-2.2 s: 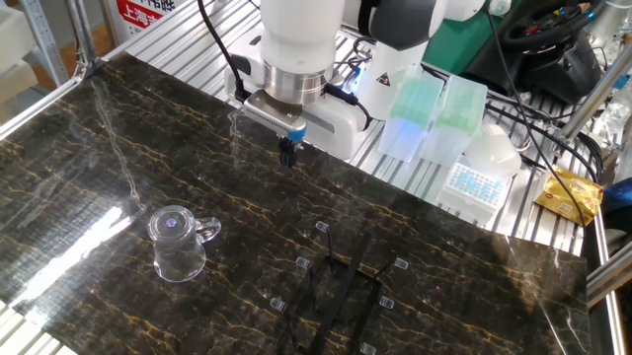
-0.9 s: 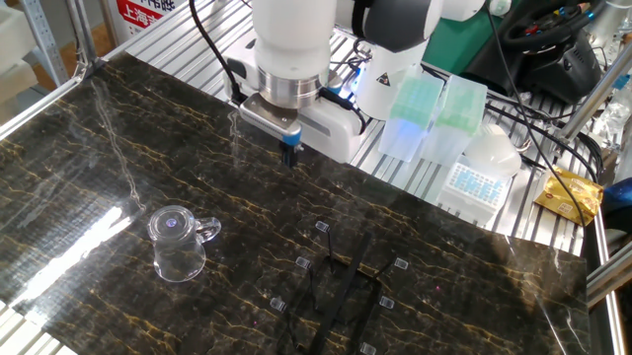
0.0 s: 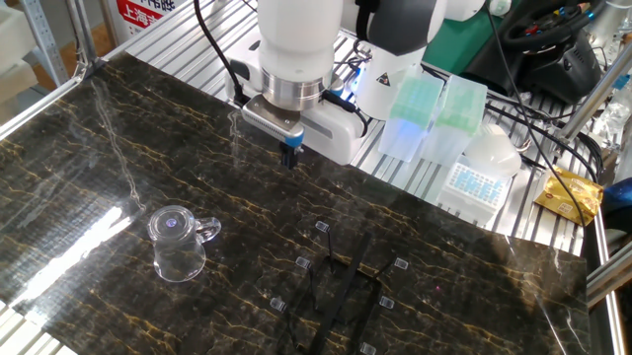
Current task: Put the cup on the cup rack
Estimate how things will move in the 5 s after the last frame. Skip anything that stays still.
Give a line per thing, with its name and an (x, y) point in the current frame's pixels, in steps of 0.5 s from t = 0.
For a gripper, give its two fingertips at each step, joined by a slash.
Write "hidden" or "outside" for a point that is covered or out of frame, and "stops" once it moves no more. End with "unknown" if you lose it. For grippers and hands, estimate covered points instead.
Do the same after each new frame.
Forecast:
gripper: (289, 165)/(289, 165) (289, 165)/(289, 165) (289, 165)/(289, 165) (285, 172)/(285, 172) (270, 179)/(270, 179) (260, 190)/(260, 190) (250, 205)/(250, 205) (244, 206)/(244, 206) (241, 206)/(241, 206) stops

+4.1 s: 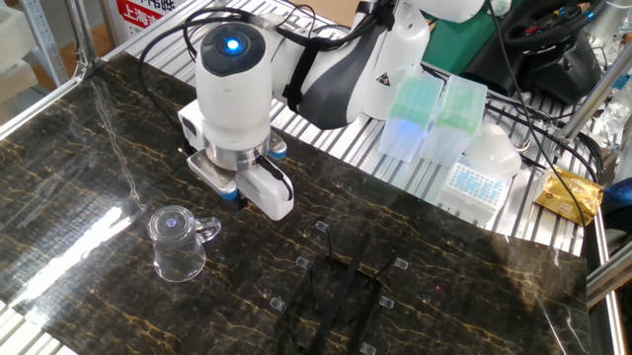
gripper: (241, 206)/(241, 206) (241, 206)/(241, 206) (239, 208)/(239, 208) (222, 213)/(222, 213) (219, 216)/(219, 216) (219, 217)/(219, 217) (219, 217)/(219, 217) (206, 201)/(231, 234) (193, 207)/(218, 240) stops

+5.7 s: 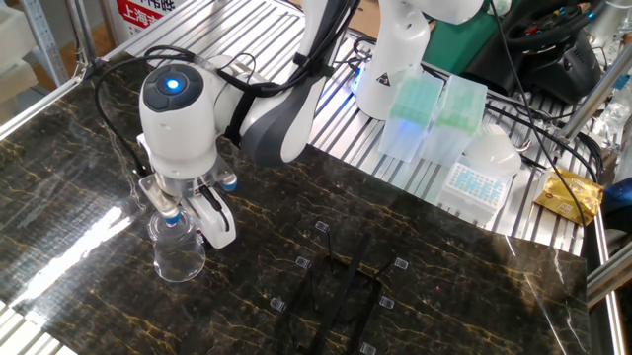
clear glass mug: (180, 243) (180, 243) (180, 243) (180, 243) (177, 245) (177, 244) (178, 238) (185, 226) (202, 215) (218, 204) (227, 202)
gripper: (186, 214)/(211, 246) (185, 214)/(210, 246) (185, 214)/(210, 245) (185, 214)/(210, 245) (185, 214)/(210, 245) (192, 221)/(205, 238) (198, 218)/(202, 224) (201, 210)/(205, 216) (211, 204)/(216, 210) (242, 185)/(248, 191) (255, 179)/(261, 185)

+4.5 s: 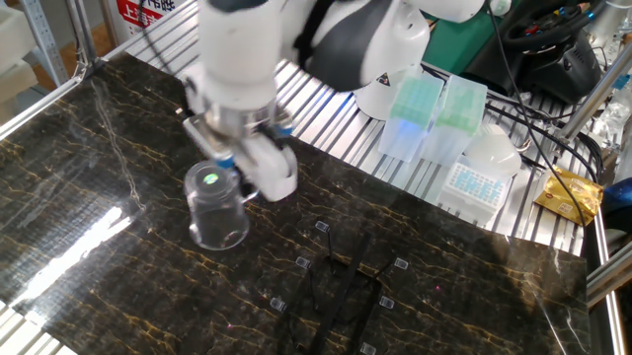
clear glass mug: (218, 204) (227, 202) (236, 200) (256, 204) (284, 204) (307, 206) (316, 206) (318, 217) (321, 227) stops
gripper: (240, 186)/(246, 192) (255, 179)/(261, 185) (254, 180)/(261, 185) (263, 182)/(270, 187) (291, 184)/(298, 190) (320, 185)/(327, 191) (331, 183)/(338, 189) (332, 192)/(339, 198) (334, 202)/(341, 207) (336, 208)/(342, 213) (335, 210)/(341, 215)

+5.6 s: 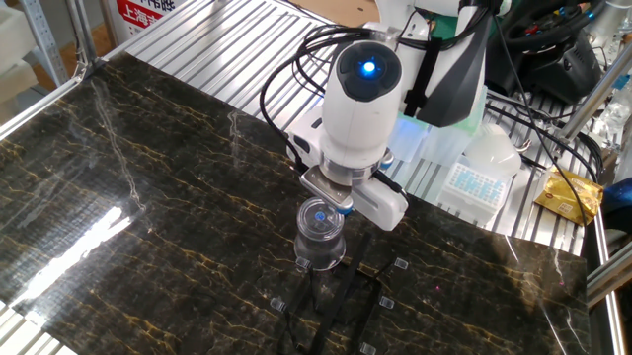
clear glass mug: (321, 234) (319, 242) (319, 247) (319, 247) (317, 248) (314, 248) (315, 246) (317, 244) (316, 239) (311, 237) (309, 233)
black wire cup rack: (336, 299) (336, 299) (336, 299) (336, 299) (336, 299) (335, 299) (336, 298) (336, 296) (337, 291) (340, 285) (340, 285)
gripper: (334, 211)/(341, 216) (332, 219)/(339, 223) (331, 224)/(337, 229) (331, 225)/(337, 229) (331, 226)/(337, 230) (331, 226)/(337, 230) (331, 226)/(337, 230) (315, 215)/(352, 240) (312, 198)/(349, 225) stops

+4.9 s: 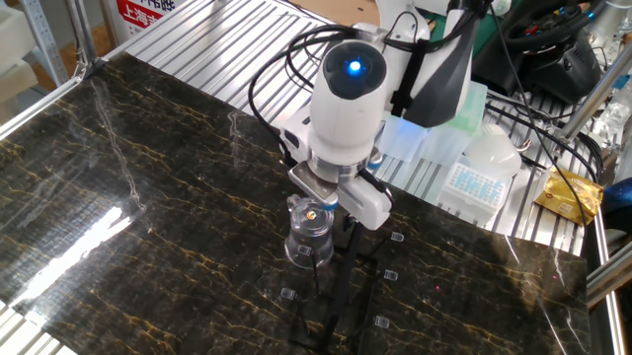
gripper: (311, 197)/(345, 227) (310, 188)/(345, 219) (297, 173)/(335, 204) (279, 168)/(318, 200) (255, 168)/(299, 197) (236, 172)/(282, 197) (235, 172)/(281, 196) (235, 172)/(281, 196) (235, 172)/(281, 196) (249, 179)/(249, 179) (279, 170)/(279, 170)

